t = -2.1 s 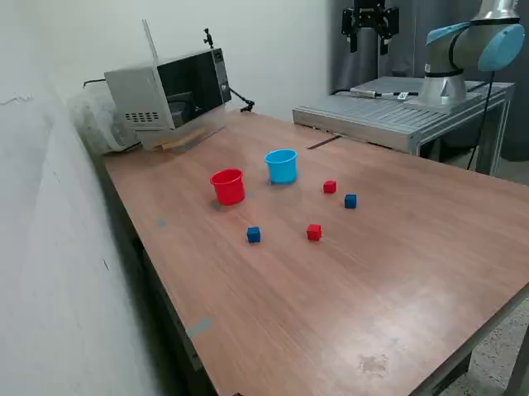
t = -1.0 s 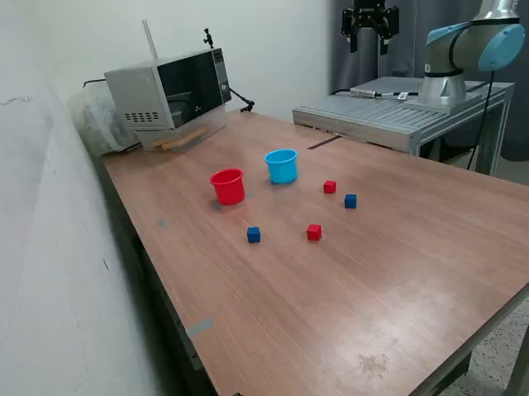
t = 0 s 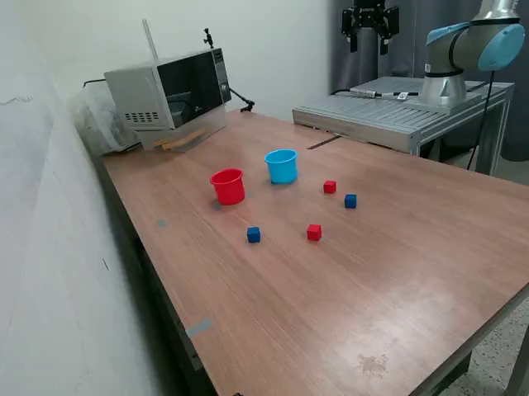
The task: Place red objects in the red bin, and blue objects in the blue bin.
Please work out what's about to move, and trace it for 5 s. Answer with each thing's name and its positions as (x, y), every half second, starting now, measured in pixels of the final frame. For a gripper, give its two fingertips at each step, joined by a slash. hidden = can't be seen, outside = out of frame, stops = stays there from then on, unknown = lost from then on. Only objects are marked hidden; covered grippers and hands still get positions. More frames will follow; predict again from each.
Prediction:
gripper: (355, 51)/(383, 54) (355, 51)/(383, 54) (355, 50)/(383, 53) (356, 48)/(384, 50) (359, 48)/(388, 50) (353, 64)/(384, 65) (370, 129)/(408, 131) (381, 170)/(423, 173) (355, 186)/(395, 187) (342, 191)/(380, 188) (341, 193)/(378, 190)

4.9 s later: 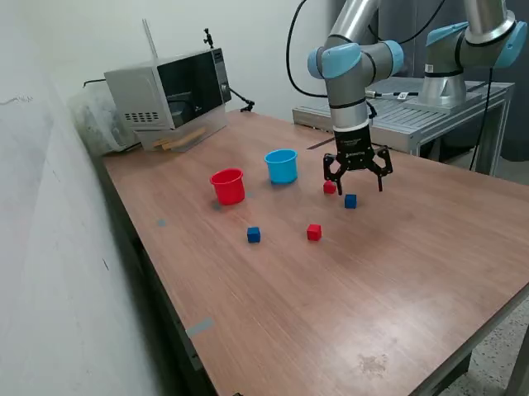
blue cube: (350, 201) (350, 201) (350, 201) (350, 201) (344, 196) (330, 168) (312, 137) (295, 131) (286, 137) (282, 152) hidden
gripper: (343, 193)/(380, 190) (331, 194)/(368, 191) (329, 195)/(365, 193) (330, 198)/(366, 196) (345, 202)/(345, 202) (333, 180)/(333, 180) (309, 135)/(309, 135) (290, 127)/(290, 127) (286, 137)/(286, 137) (280, 143)/(280, 143) (272, 139)/(297, 143)

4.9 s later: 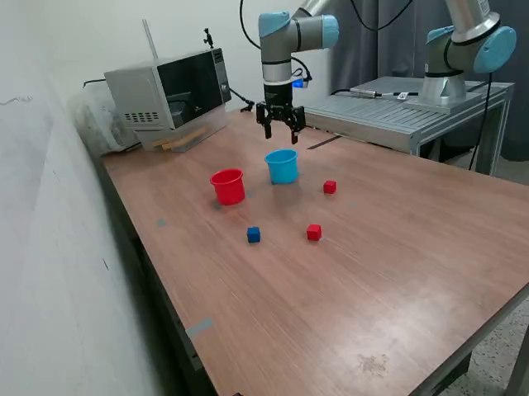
red cube: (330, 187) (330, 187) (330, 187) (330, 187) (330, 187) (330, 187) (330, 187) (330, 188) (331, 188) (306, 165) (268, 137)
gripper: (270, 138)/(294, 143) (291, 141)/(319, 145) (318, 153)/(347, 154) (333, 171)/(363, 172) (329, 180)/(359, 181) (322, 182)/(350, 184) (319, 181)/(348, 183) (320, 182)/(349, 184) (333, 188)/(333, 188) (311, 171)/(311, 171) (270, 137)/(270, 137)

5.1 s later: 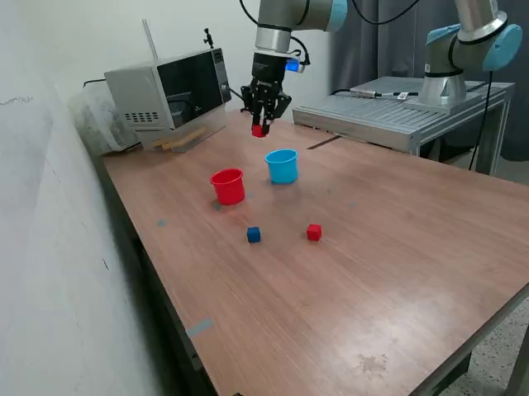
red cube: (259, 131) (233, 144) hidden hidden hidden hidden hidden hidden hidden hidden hidden
gripper: (260, 132)/(260, 132) (232, 143)/(232, 143) (224, 160)/(224, 160) (220, 159)/(232, 166) (222, 157)/(243, 167) (239, 154)/(264, 164) (277, 158)/(307, 166) (312, 175)/(349, 180) (321, 196)/(360, 200) (324, 210)/(364, 213) (314, 215)/(354, 220)

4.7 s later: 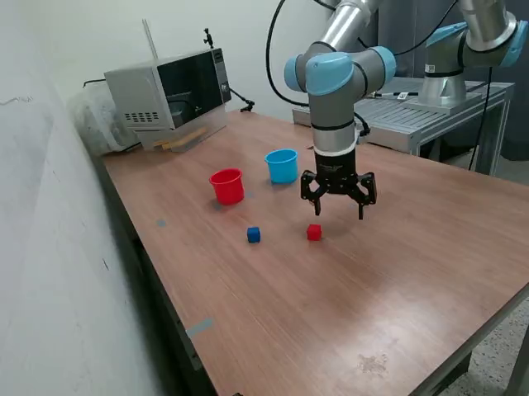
red cube: (314, 233) (314, 233) (314, 233) (314, 233) (314, 233) (313, 232) (295, 205) (282, 157) (277, 133) (276, 131) (270, 149)
gripper: (321, 214)/(361, 217) (308, 216)/(348, 221) (300, 219)/(339, 224) (299, 224)/(337, 229) (310, 232)/(324, 234) (314, 234)/(314, 234) (296, 209)/(296, 209) (282, 156)/(282, 156) (279, 132)/(279, 132) (277, 127)/(277, 127) (276, 157)/(276, 157)

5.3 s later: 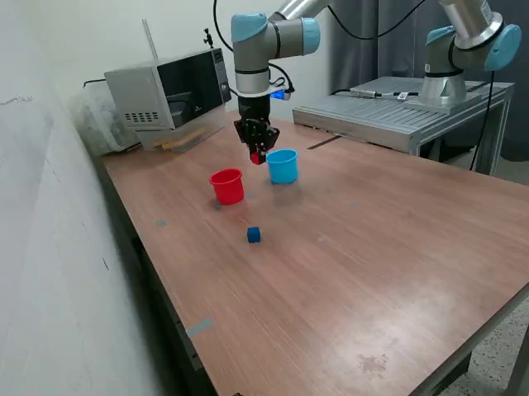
red cube: (257, 158) (244, 162) (231, 165) (223, 167) hidden hidden hidden hidden hidden hidden hidden
gripper: (258, 161)/(258, 161) (237, 163)/(237, 163) (229, 170)/(229, 170) (222, 170)/(222, 170) (228, 175)/(228, 175) (231, 177)/(257, 188) (252, 195)/(289, 198) (276, 210)/(316, 203) (267, 221)/(306, 211) (249, 226)/(288, 217) (244, 233)/(281, 224)

